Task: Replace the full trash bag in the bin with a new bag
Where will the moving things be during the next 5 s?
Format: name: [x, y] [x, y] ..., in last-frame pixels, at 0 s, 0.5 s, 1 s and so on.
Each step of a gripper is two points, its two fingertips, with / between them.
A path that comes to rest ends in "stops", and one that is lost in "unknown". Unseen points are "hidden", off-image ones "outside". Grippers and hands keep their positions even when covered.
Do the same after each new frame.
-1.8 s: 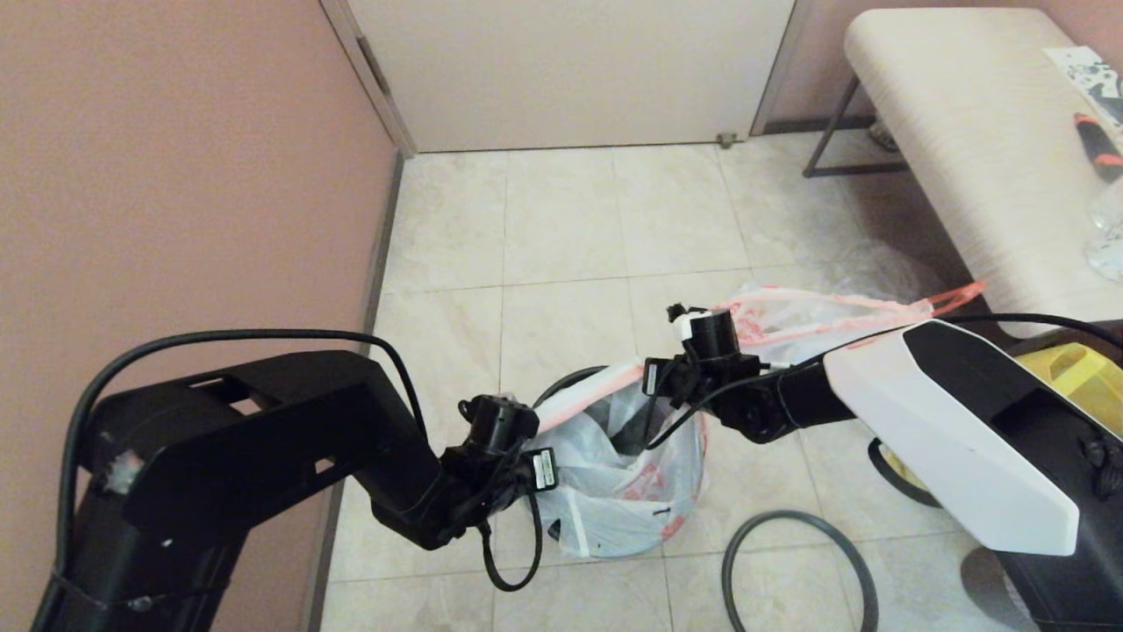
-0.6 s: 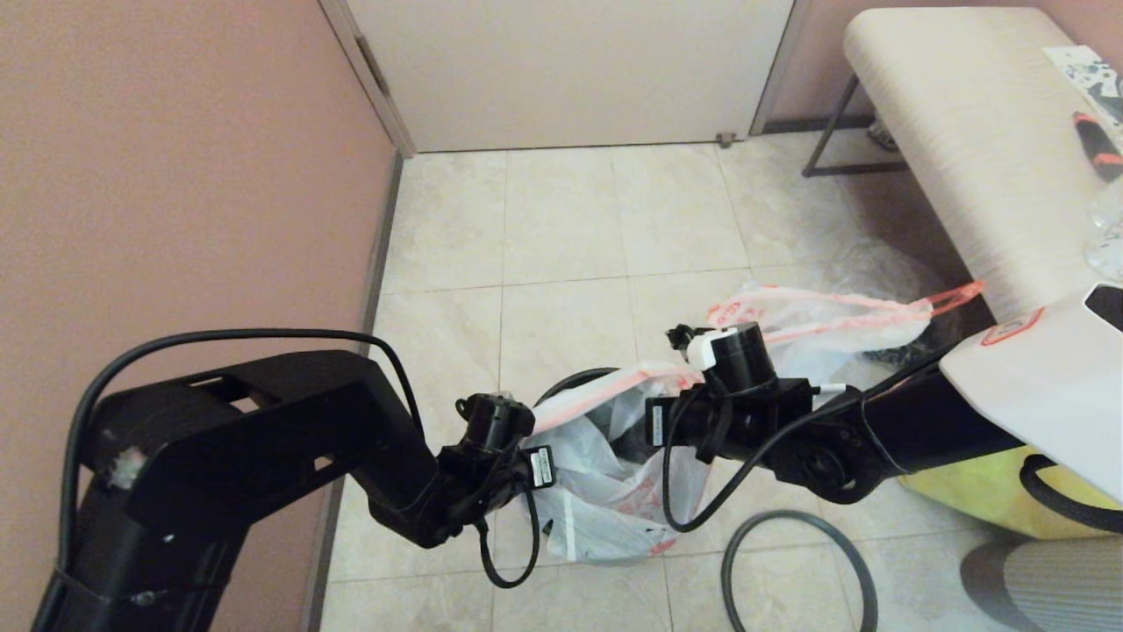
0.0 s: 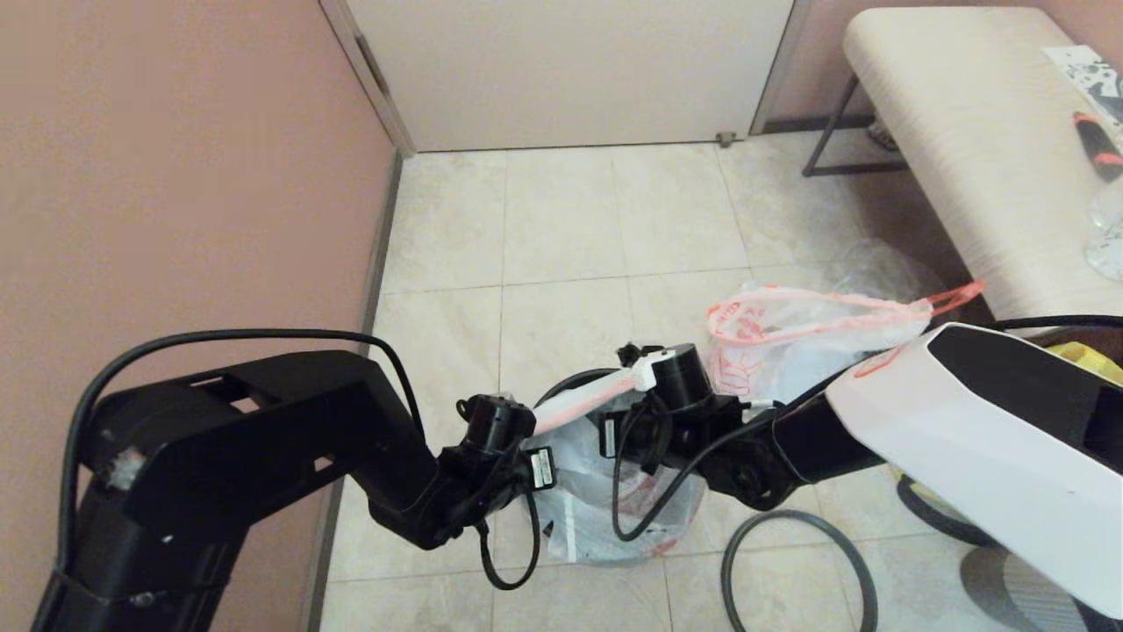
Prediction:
robot's left gripper: [530, 465]/[538, 464] [533, 465]/[541, 465] [534, 462]/[542, 461] [525, 455]/[532, 454] [520, 450]/[527, 449] [518, 443]/[525, 442] [530, 450]/[547, 448] [499, 460]/[549, 457] [504, 436]/[558, 437] [556, 396]/[557, 396] [552, 390]/[553, 390]
robot's right gripper: [610, 419]/[611, 419] [587, 388]/[589, 388] [593, 360]/[594, 360] [635, 349]/[636, 349] [669, 353]/[670, 353] [707, 359]/[708, 359] [726, 358]/[727, 358] [734, 354]/[735, 354] [732, 364]/[733, 364] [723, 366]/[725, 366] [716, 362]/[717, 361]

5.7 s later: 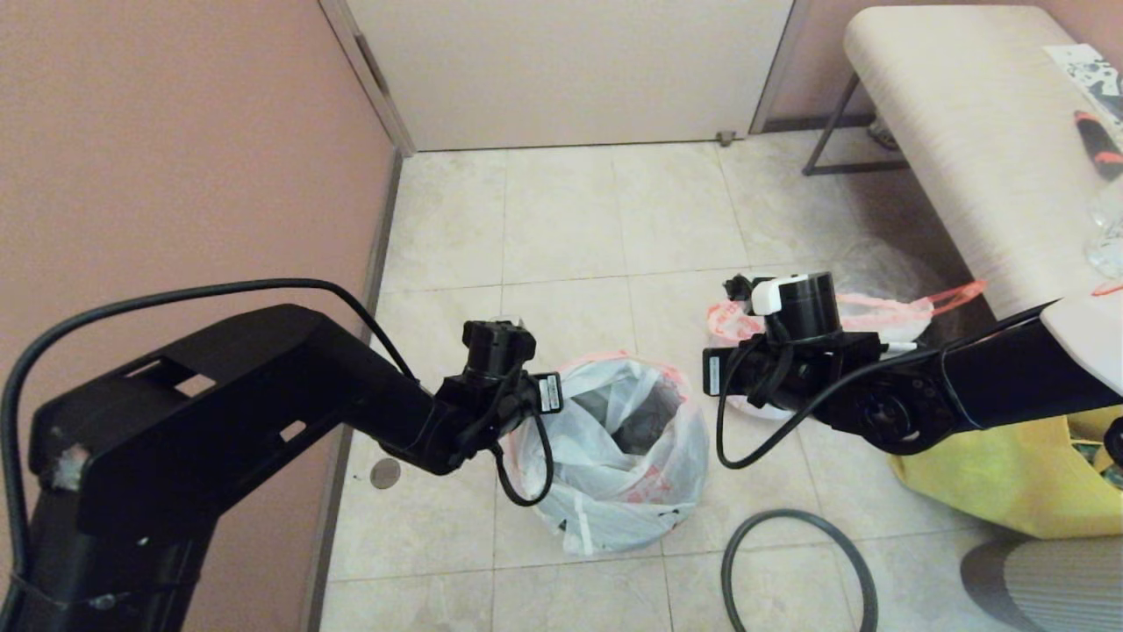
robot's left gripper: [540, 384]/[541, 384] [528, 402]/[529, 402] [491, 416]/[492, 416] [487, 439]/[488, 439] [493, 449]/[494, 449] [495, 449]/[496, 449] [489, 449]/[490, 449] stops
robot's right gripper: [717, 357]/[719, 357] [718, 350]/[719, 350] [660, 371]/[661, 371] [611, 435]/[612, 435] [618, 461]/[618, 461] [603, 443]/[604, 443] [662, 465]/[663, 465] [840, 488]/[841, 488] [829, 507]/[830, 506] [805, 527]/[831, 513] [812, 525]/[823, 519]

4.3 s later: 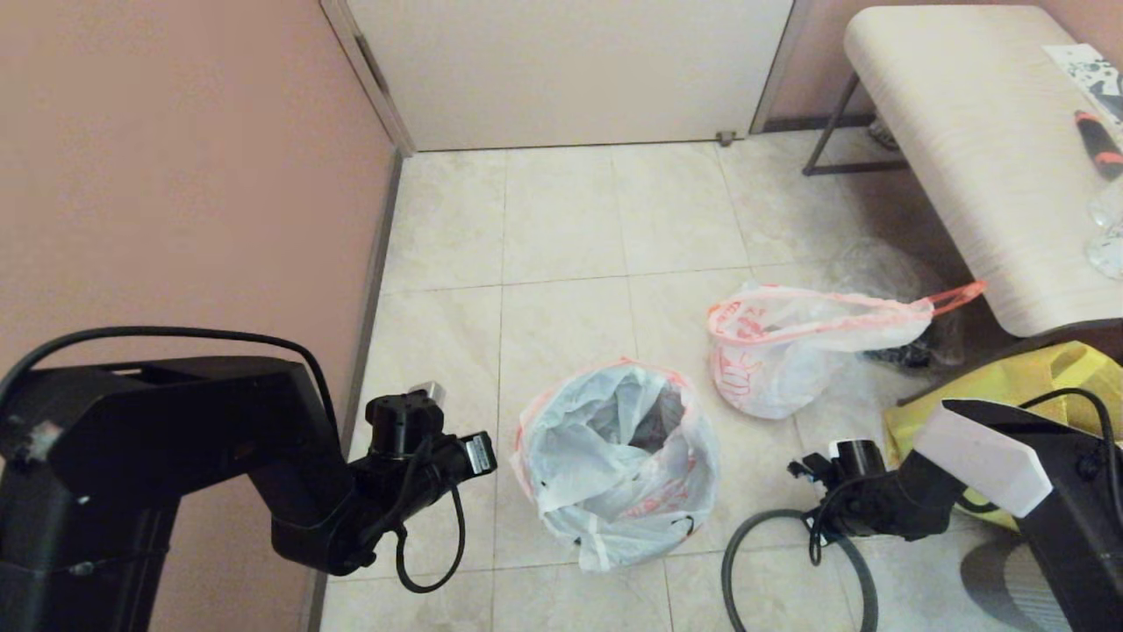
gray plastic bin ring: [800, 586] [800, 586] [770, 563] [795, 487] [832, 334] [772, 352] [698, 397] [628, 439] [624, 446] [621, 452] [618, 458]
robot's right gripper: [812, 523]/[831, 514] [806, 526]/[829, 514] [826, 530]/[830, 528] [869, 463]/[873, 462] [952, 317]/[957, 316] [796, 352]/[800, 352] [721, 405]/[725, 405] [718, 429]/[723, 429] [718, 442]/[723, 441] [712, 447]/[717, 446] [699, 441]/[710, 440]

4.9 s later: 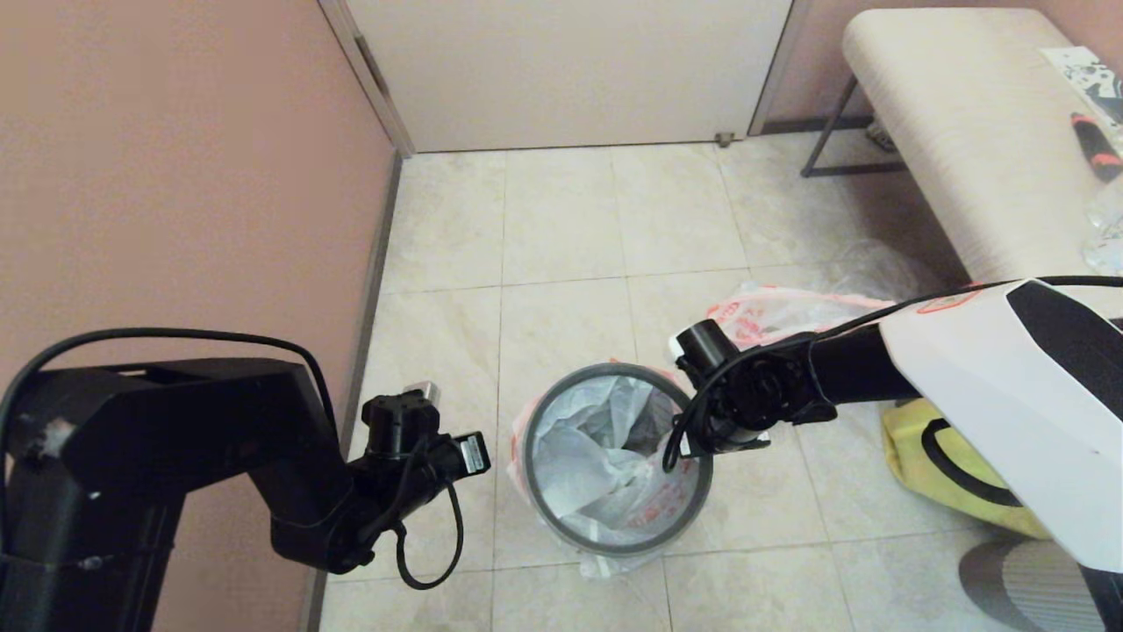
robot's left gripper: [477, 442]/[478, 442] [472, 436]/[472, 436] [498, 430]/[499, 430] [517, 456]/[518, 456] [524, 464]/[524, 464] [512, 437]/[513, 437] [433, 343]/[434, 343] [252, 322]/[254, 321] outside outside [25, 620]/[28, 620]
robot's right gripper: [702, 442]/[708, 442] [683, 437]/[729, 431] [672, 449]/[702, 451] [682, 453]/[683, 453] [690, 456]/[691, 456] [688, 438]/[689, 438] [816, 389]/[818, 389] [1042, 448]/[1044, 448] outside outside outside

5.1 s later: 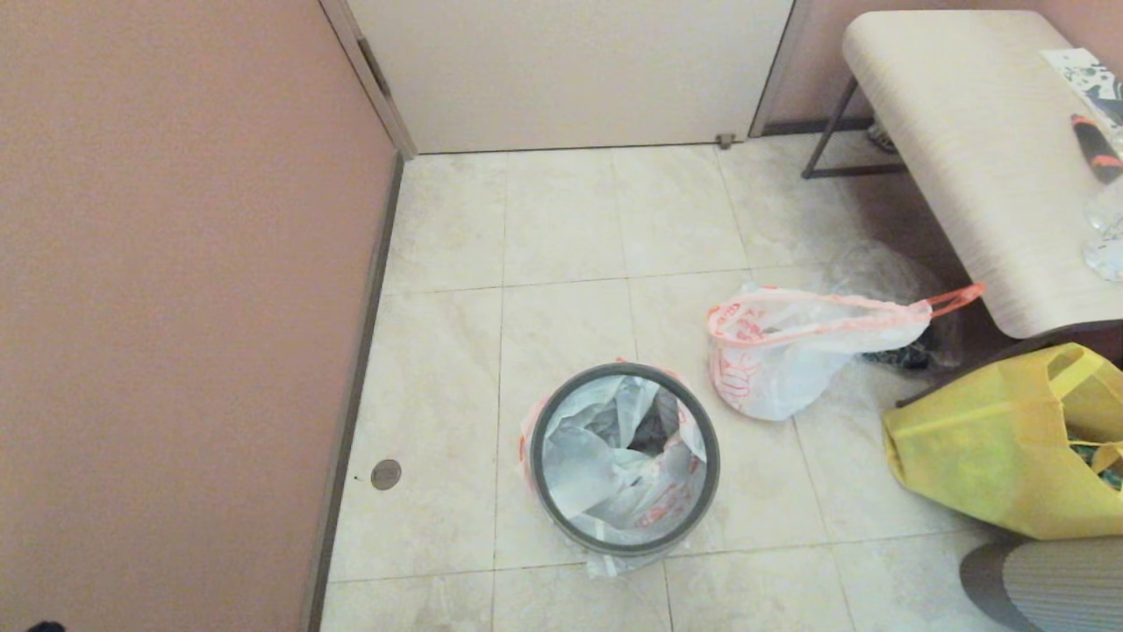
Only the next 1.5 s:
robot's left gripper: [49, 630]/[52, 630] outside stops

